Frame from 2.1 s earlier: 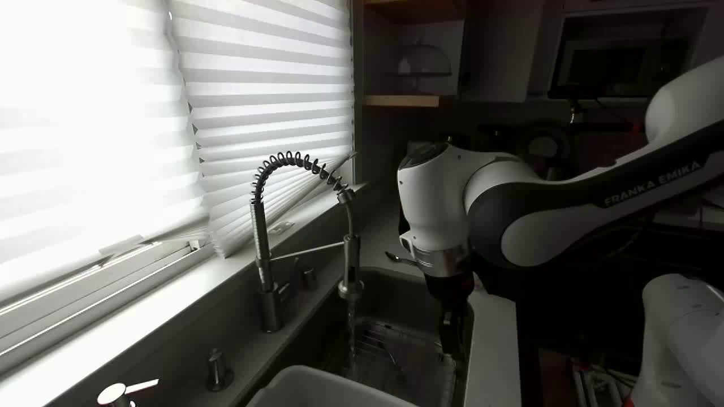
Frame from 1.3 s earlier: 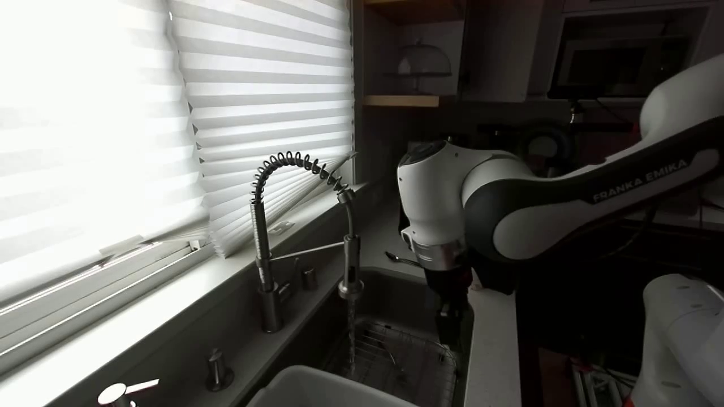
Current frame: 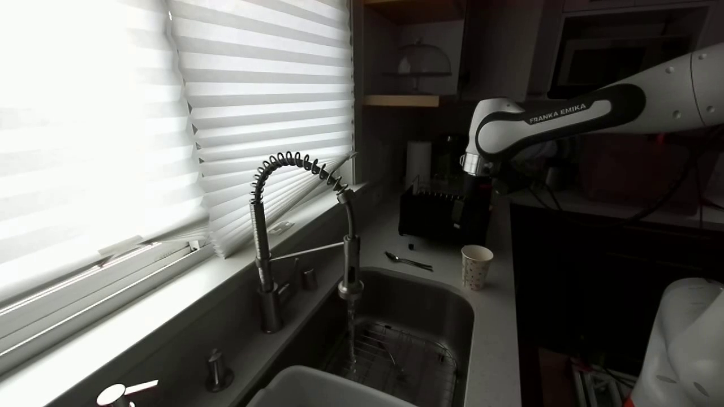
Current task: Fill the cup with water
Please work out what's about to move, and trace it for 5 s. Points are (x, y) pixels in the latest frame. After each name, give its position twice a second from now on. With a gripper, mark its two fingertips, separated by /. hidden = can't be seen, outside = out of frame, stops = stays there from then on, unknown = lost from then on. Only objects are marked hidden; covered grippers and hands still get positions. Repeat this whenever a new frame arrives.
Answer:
patterned paper cup: (476, 267) (476, 267) (476, 267) (476, 267) (471, 267) (453, 268) (422, 283) (406, 295) (386, 304) (365, 312) (344, 320)
gripper: (475, 229)/(459, 237) (483, 228)/(465, 234) (493, 236)/(475, 241) (490, 250)/(475, 256) (478, 258)/(472, 261) (460, 261)/(460, 261) (427, 273)/(427, 273) (409, 285)/(409, 285) (390, 292)/(390, 292) (360, 307)/(360, 308) (351, 309)/(351, 309)

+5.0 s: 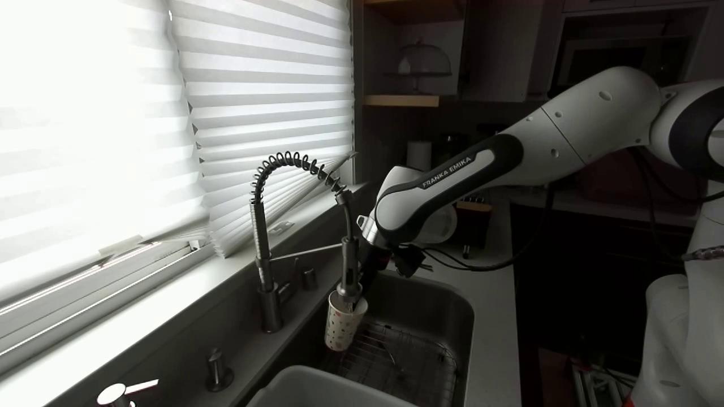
patterned paper cup: (344, 320) (343, 325) (343, 327) (343, 327) (345, 328) (347, 330) (349, 331) (355, 333) (374, 328) (402, 300) (422, 264)
gripper: (351, 309)/(351, 309) (349, 314)/(349, 314) (348, 315)/(348, 315) (348, 315)/(348, 316) (350, 317)/(349, 317) (352, 318)/(351, 318) (353, 319)/(353, 320) (356, 320)/(355, 320) (378, 322)/(378, 322) (404, 290)/(404, 290) (428, 252)/(428, 252)

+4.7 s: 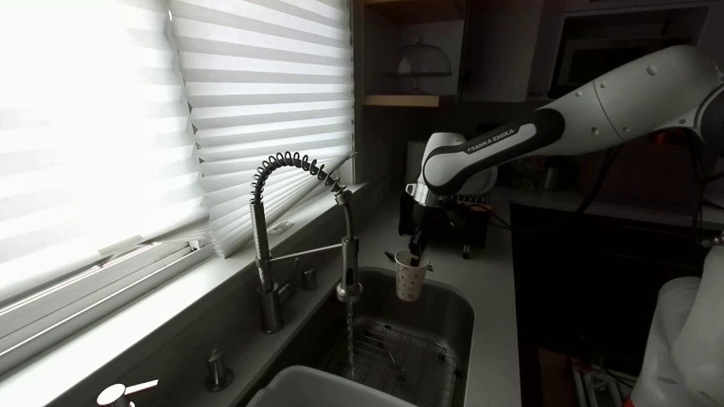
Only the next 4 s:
patterned paper cup: (411, 276) (432, 254) (444, 255) (456, 259) (460, 262) stops
gripper: (414, 267)/(414, 267) (440, 247)/(439, 247) (458, 251)/(457, 251) (468, 255)/(468, 255) (473, 261)/(473, 261) (479, 261)/(471, 261) (486, 239)/(463, 238) (491, 211)/(463, 212) (484, 192)/(458, 195)

